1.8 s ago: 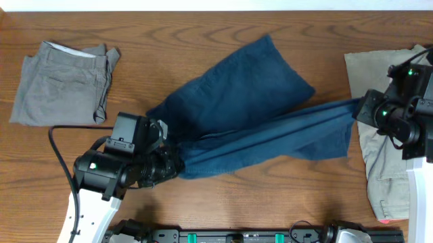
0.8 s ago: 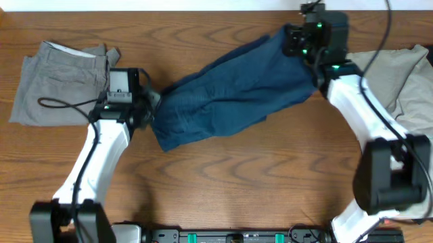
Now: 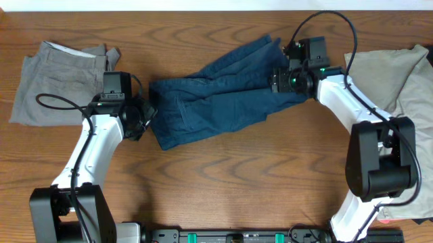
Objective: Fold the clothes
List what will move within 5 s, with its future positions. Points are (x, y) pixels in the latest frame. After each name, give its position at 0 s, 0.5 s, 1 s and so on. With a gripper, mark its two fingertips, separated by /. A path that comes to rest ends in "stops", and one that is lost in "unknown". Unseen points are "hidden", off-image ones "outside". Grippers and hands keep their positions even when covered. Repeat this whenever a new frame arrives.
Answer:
dark blue shorts: (227, 97) (240, 101) (254, 117) (249, 126) (249, 128) (248, 127) (249, 126) (249, 125) (247, 121) (244, 117) (244, 117)
robot's left gripper: (142, 127)/(153, 112) (156, 135)/(172, 120) (186, 160)/(187, 159) (174, 167)/(181, 164) (174, 166)/(180, 163) (173, 166)/(181, 163) (173, 166)/(181, 163) (173, 166)/(181, 163) (173, 166)/(181, 163) (172, 166)/(181, 162) (152, 153)/(168, 142)
robot's right gripper: (269, 80)/(290, 79) (282, 104)/(302, 105) (301, 121)/(325, 125) (270, 101)/(284, 101) (255, 100)/(262, 99) (252, 89)/(264, 89) (247, 97)/(265, 97) (253, 97)/(255, 98) (249, 84)/(249, 84) (236, 78)/(263, 83) (247, 101)/(277, 98)

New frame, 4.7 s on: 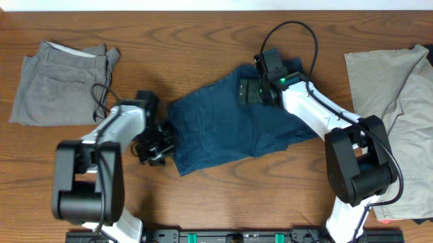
dark blue shorts: (244, 117) (244, 117) (244, 116) (241, 115) (231, 119) (232, 120) (240, 118) (253, 120) (255, 122) stops
robot's left gripper: (164, 164)/(172, 160) (160, 152)/(177, 140) (179, 159)/(192, 147) (182, 154)/(183, 154) (172, 123)/(173, 122) (188, 119)/(188, 119) (193, 118)/(194, 118) (243, 118)/(244, 118) (257, 123)/(267, 123) (233, 98)/(247, 98) (213, 82)/(229, 80)
robot's right gripper: (240, 95)/(269, 96) (243, 98)/(269, 93) (246, 107)/(263, 103) (253, 115)/(255, 115) (216, 145)/(216, 145) (207, 148)/(214, 145) (264, 114)/(272, 113) (267, 126)/(273, 125) (260, 130)/(270, 129) (294, 97)/(308, 98) (254, 120)/(267, 118)

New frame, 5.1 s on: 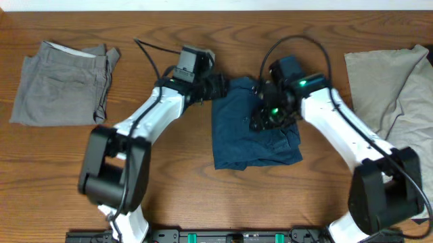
dark blue shorts: (254, 124) (262, 138) (258, 138) (243, 136) (227, 134) (142, 69) (93, 47) (80, 54) (77, 68) (76, 72) (76, 72)
robot's left gripper: (214, 90)/(229, 88) (205, 140)/(214, 139) (195, 127)/(217, 125) (207, 127)/(231, 133) (215, 138)/(216, 138) (114, 65)/(115, 65) (64, 48)/(65, 48) (50, 58)/(52, 57) (26, 109)/(49, 85) (72, 86)/(95, 65) (144, 120)/(174, 111)
robot's right gripper: (250, 129)/(263, 127) (281, 140)/(295, 138) (288, 126)/(306, 125) (288, 127)/(306, 125) (288, 131)/(307, 129) (305, 120)/(326, 121) (307, 126)/(328, 126) (307, 126)/(328, 127) (307, 126)/(328, 127) (291, 109)/(320, 110) (288, 122)/(320, 124)

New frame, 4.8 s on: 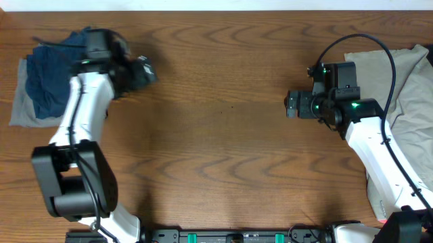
robot's left gripper: (124, 84)/(151, 72) (138, 142)/(170, 133) (123, 134)/(159, 128) (112, 139)/(151, 137) stops
robot's right gripper: (286, 100)/(317, 101) (290, 136)/(322, 138) (306, 137)/(340, 142) (319, 137)/(354, 145) (319, 139)/(354, 147) (327, 148)/(362, 157) (333, 137)/(370, 142) (324, 134)/(361, 136) stops

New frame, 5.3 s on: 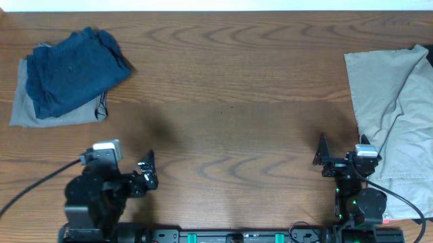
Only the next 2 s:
robot's left gripper: (115, 154)/(153, 152) (123, 139)/(157, 140) (120, 138)/(154, 137) stops

